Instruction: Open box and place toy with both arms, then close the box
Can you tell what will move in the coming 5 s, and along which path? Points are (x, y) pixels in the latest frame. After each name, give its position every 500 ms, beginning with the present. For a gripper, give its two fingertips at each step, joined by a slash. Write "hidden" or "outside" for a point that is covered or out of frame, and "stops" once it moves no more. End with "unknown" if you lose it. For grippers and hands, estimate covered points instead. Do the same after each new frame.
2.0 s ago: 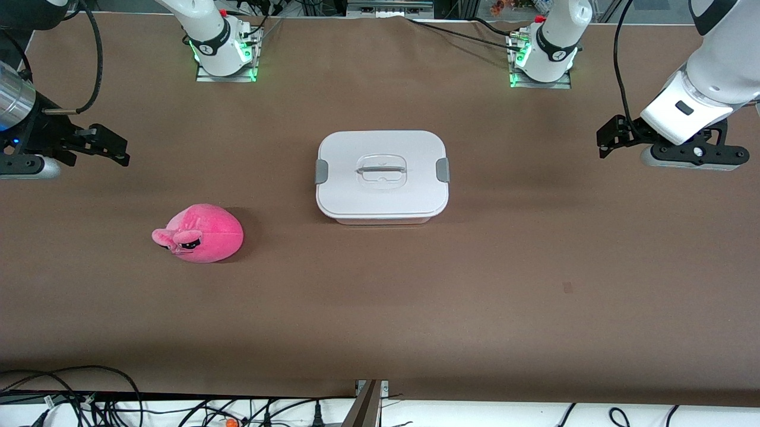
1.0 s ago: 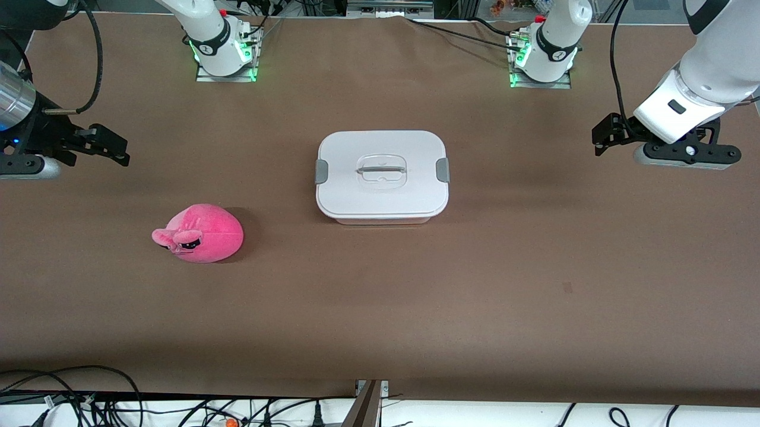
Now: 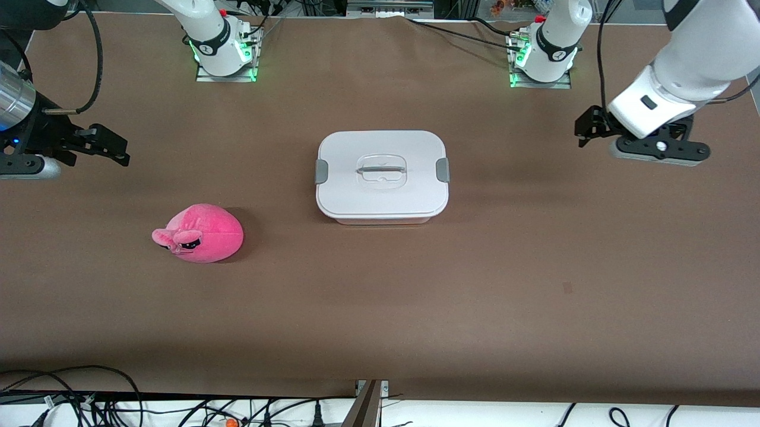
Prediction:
white box lid with handle: (382, 174) (382, 174) (382, 174) (382, 174) (382, 174) (382, 174) (382, 174) (382, 174) (385, 173) (445, 134) (541, 138)
pink plush toy: (201, 234) (201, 234) (201, 234) (201, 234) (201, 234) (201, 234) (201, 234) (202, 235) (203, 236) (201, 235) (213, 220)
robot's left gripper: (580, 142)/(628, 149) (507, 124)/(542, 151) (428, 119)/(448, 153) (400, 125)/(415, 158) (365, 128)/(373, 158) (375, 144)/(384, 174) (380, 152)/(388, 181) (383, 166)/(386, 177) (385, 165)/(385, 167) (446, 126)/(447, 129) (556, 126)/(557, 129)
robot's right gripper: (76, 161)/(125, 162) (76, 161)/(125, 161) (78, 160)/(127, 160) (96, 170)/(143, 169) (90, 184)/(134, 185) (123, 206)/(163, 204) (162, 226)/(197, 225) (173, 232)/(200, 231) (186, 234)/(191, 234) (184, 234)/(187, 234) (186, 218)/(189, 216)

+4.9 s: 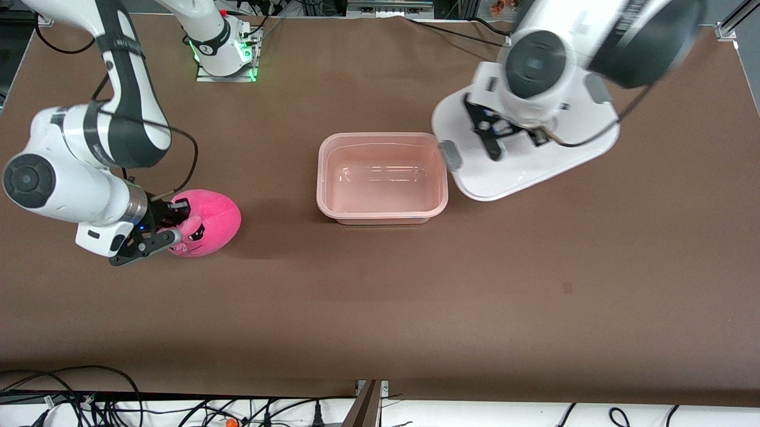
white box lid with handle: (526, 134) (580, 149) (585, 150) (588, 151) (588, 152) (587, 152) (586, 153) (577, 149) (524, 143) (420, 165) (382, 169)
pink plush toy: (201, 223) (247, 213) (302, 185) (342, 170) (351, 176) (363, 180) (374, 185) (379, 185) (380, 185) hidden hidden
robot's left gripper: (528, 119)/(529, 123) (592, 146)/(593, 149) (595, 149)/(596, 153) (596, 150)/(597, 153) (597, 150)/(598, 153) (596, 150)/(596, 153) (598, 150)/(598, 153) (592, 147)/(593, 151) (538, 138)/(538, 141) (428, 159)/(428, 162) (382, 160)/(382, 163)
robot's right gripper: (181, 223)/(184, 222) (232, 209)/(234, 207) (316, 168)/(317, 165) (347, 154)/(348, 151) (360, 169)/(361, 167) (366, 183)/(366, 181) (383, 198)/(389, 181) (369, 207)/(386, 180) (217, 200)/(259, 176) (111, 177)/(157, 163) (104, 130)/(150, 123)

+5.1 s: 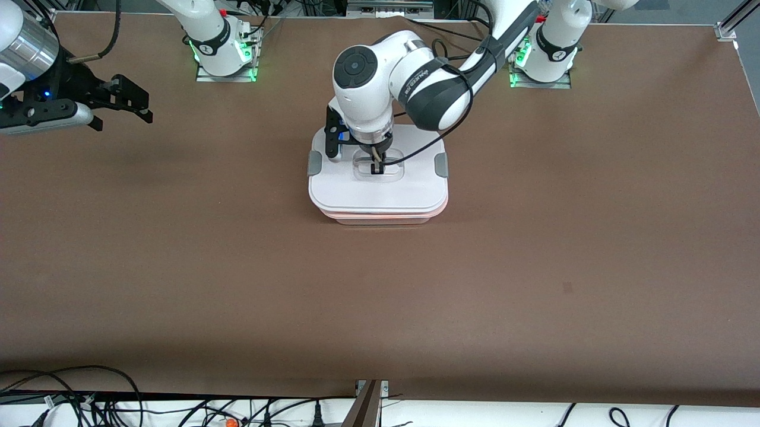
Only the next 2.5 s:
robot's left gripper: (382, 161)/(382, 164) (384, 169)/(384, 171) (384, 168)/(384, 171) (395, 147)/(398, 173) (516, 142)/(547, 177) (616, 170)/(667, 182)
robot's right gripper: (103, 127)/(149, 120) (94, 130)/(142, 123) (79, 131)/(128, 126) (80, 132)/(129, 127) (84, 134)/(133, 129) (89, 134)/(138, 128)

